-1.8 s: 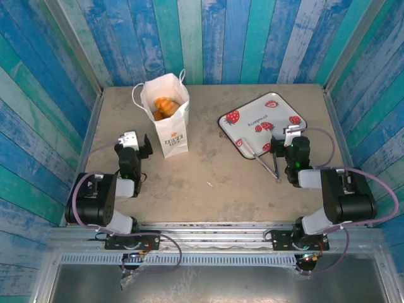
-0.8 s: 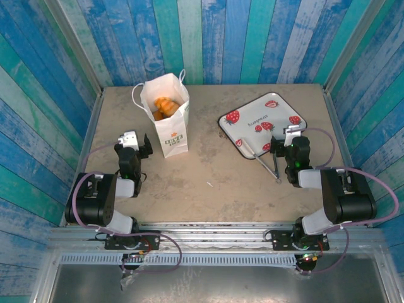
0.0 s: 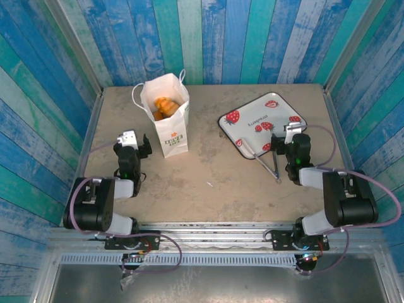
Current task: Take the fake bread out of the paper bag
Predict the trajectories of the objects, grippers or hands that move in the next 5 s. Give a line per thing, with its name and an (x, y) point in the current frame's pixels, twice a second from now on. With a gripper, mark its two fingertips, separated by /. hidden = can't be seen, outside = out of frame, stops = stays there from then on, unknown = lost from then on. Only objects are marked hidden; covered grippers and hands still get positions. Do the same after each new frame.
strawberry-print tray: (262, 125) (262, 125) (262, 125) (262, 125) (262, 125) (261, 125) (259, 127) (258, 128) (257, 128) stops
white-tipped metal tongs: (266, 156) (266, 156) (266, 156) (266, 156) (266, 156) (264, 156) (256, 158) (253, 159) (250, 159) (248, 159) (245, 159)
robot's left gripper: (123, 139)/(144, 135) (112, 138)/(131, 128) (103, 136)/(120, 122) (102, 128)/(119, 114) (106, 124)/(124, 111) (112, 119)/(130, 108) (110, 116)/(127, 104) (112, 110)/(130, 99) (129, 100)/(148, 90) (136, 98)/(153, 90) (141, 97)/(155, 92)
robot's right gripper: (274, 135)/(296, 133) (286, 120)/(310, 124) (291, 129)/(308, 136) (292, 114)/(311, 121) (289, 104)/(307, 109) (284, 113)/(302, 117) (280, 122)/(299, 127) (280, 121)/(299, 126) (279, 127)/(297, 132) (279, 130)/(297, 136) (285, 126)/(305, 132)

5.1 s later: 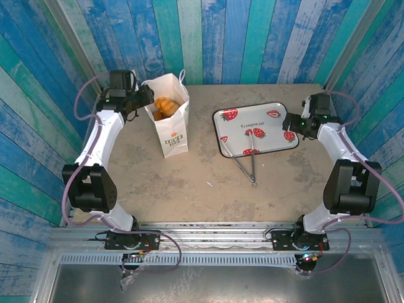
white paper bag: (168, 116) (168, 112) (164, 105) (156, 102) (161, 107) (162, 110) (164, 112) stops
white-tipped metal tongs: (245, 159) (245, 159) (245, 159) (245, 159) (245, 159) (245, 159) (244, 159) (245, 159) (246, 155) (247, 148) (242, 147)
long fake croissant: (168, 108) (170, 105) (170, 100) (163, 101) (167, 107) (167, 112) (171, 113) stops
small striped fake croissant: (162, 103) (165, 99) (168, 91) (163, 89) (170, 95) (173, 99) (177, 100) stops
orange oblong fake bread: (161, 118) (163, 115) (163, 111) (158, 115) (161, 122) (159, 125) (160, 126) stops
golden fake pastry: (158, 114) (160, 110) (158, 103) (151, 102) (158, 108) (158, 111) (160, 112) stops
robot's left gripper: (142, 97)/(153, 93) (149, 94)/(149, 94) (148, 76)/(148, 76) (154, 71)/(155, 71) (166, 80)/(166, 80) (166, 82)/(166, 82) (170, 84)/(171, 84) (170, 83)/(170, 83) (169, 84)/(169, 84) stops
robot's right gripper: (284, 123)/(305, 129) (283, 121)/(305, 126) (265, 144)/(288, 145) (256, 167)/(279, 167) (243, 177)/(265, 175) (238, 175)/(259, 173) (235, 168)/(256, 166) (238, 166)/(252, 166) (242, 167)/(247, 167) (242, 157)/(247, 157) (238, 153)/(242, 152)

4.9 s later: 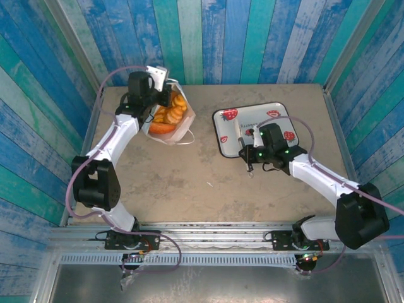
white paper bag: (165, 114) (165, 115) (165, 116) (166, 117) (170, 118) (174, 119) (178, 120) (180, 121) (181, 121) stops
white-tipped metal tongs: (244, 147) (237, 146) (233, 145) (229, 140) (222, 135) (212, 135) (209, 132) stops
long fake croissant: (173, 116) (173, 116) (174, 116) (175, 118) (179, 121) (182, 122) (186, 123) (188, 124) stops
small striped fake croissant: (179, 102) (180, 102) (180, 102) (181, 103) (185, 106) (189, 107) (193, 107) (195, 108) (196, 108) stops
orange oblong fake bread: (162, 128) (162, 129) (162, 129) (163, 130) (168, 133) (171, 135) (176, 136) (178, 136) stops
golden fake pastry: (161, 114) (161, 115) (162, 116) (162, 117) (167, 118) (171, 119) (175, 120) (177, 121) (179, 121) stops
robot's left gripper: (170, 86)/(171, 86) (170, 86)/(170, 86) (170, 87)/(170, 87) (170, 88)/(170, 88) (177, 92)/(177, 92) (181, 93)/(181, 93) (187, 94)/(187, 94) (189, 94)/(189, 94) (191, 94)/(191, 94) (193, 95)/(193, 95) (195, 96)/(195, 96)
robot's right gripper: (240, 153)/(244, 153) (234, 154)/(239, 154) (233, 152)/(238, 151) (231, 149)/(234, 148) (223, 141)/(227, 140) (210, 144)/(215, 143) (208, 137)/(214, 137) (210, 137)/(217, 137) (212, 136)/(220, 136) (210, 137)/(219, 137) (207, 138)/(216, 138)

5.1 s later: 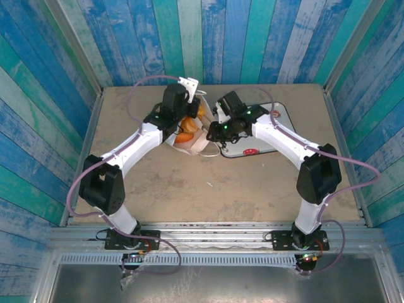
white-tipped metal tongs: (210, 130) (211, 131) (216, 129) (231, 129) (247, 128) (259, 128) (256, 127) (255, 124) (256, 124) (257, 126) (272, 120)
long fake croissant: (189, 125) (189, 124) (191, 121) (207, 121) (223, 121) (235, 121) (232, 120) (232, 118) (233, 119) (234, 120) (250, 117)
small striped fake croissant: (198, 111) (198, 110) (192, 111) (192, 113) (192, 116) (192, 117) stops
robot's right gripper: (208, 138)/(216, 138) (209, 137)/(215, 136) (214, 136)/(220, 135) (233, 132)/(238, 133) (269, 130)/(275, 132) (254, 133)/(258, 136) (253, 130)/(256, 133) (251, 125)/(256, 131) (250, 125)/(256, 131) (253, 128)/(256, 132) (264, 124)/(268, 128)

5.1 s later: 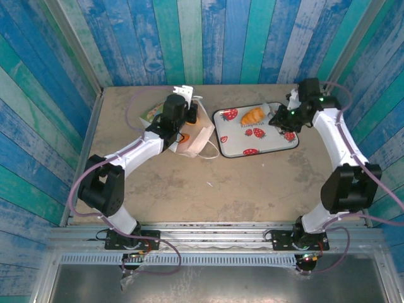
white-tipped metal tongs: (276, 119) (303, 131) (301, 131) (291, 128) (285, 127) (284, 127) (285, 120) (268, 129) (242, 139) (219, 141) (215, 131)
long fake croissant: (254, 116) (291, 132) (294, 136) (287, 133) (285, 133) (284, 133) (283, 131) (283, 131) hidden hidden (283, 131)
robot's right gripper: (270, 123)/(275, 126) (300, 135)/(307, 136) (301, 135)/(308, 135) (288, 129)/(296, 128) (280, 127)/(288, 126) (277, 129)/(287, 127) (279, 122)/(287, 121) (267, 130)/(273, 130) (239, 144)/(244, 144) (217, 146)/(224, 144) (214, 135)/(222, 133)

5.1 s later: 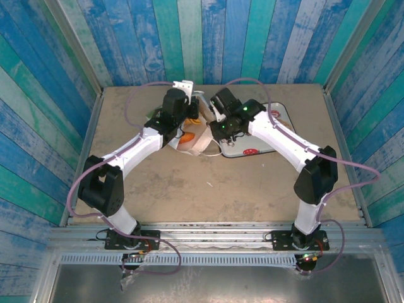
white-tipped metal tongs: (215, 129) (214, 128) (215, 128) (218, 130) (237, 130) (262, 129) (284, 122) (283, 117) (282, 118) (286, 117) (290, 117)
small striped fake croissant: (196, 117) (198, 116) (198, 116) (198, 117) (217, 114) (241, 110) (266, 107) (264, 107) (263, 111) (266, 112) (268, 113)
robot's right gripper: (213, 134)/(221, 132) (212, 134)/(221, 131) (213, 134)/(219, 132) (217, 135)/(222, 133) (227, 144)/(232, 143) (263, 134)/(267, 135) (280, 127)/(283, 130) (278, 121)/(281, 124) (279, 122)/(283, 126) (284, 121)/(288, 126) (288, 118)/(292, 123)

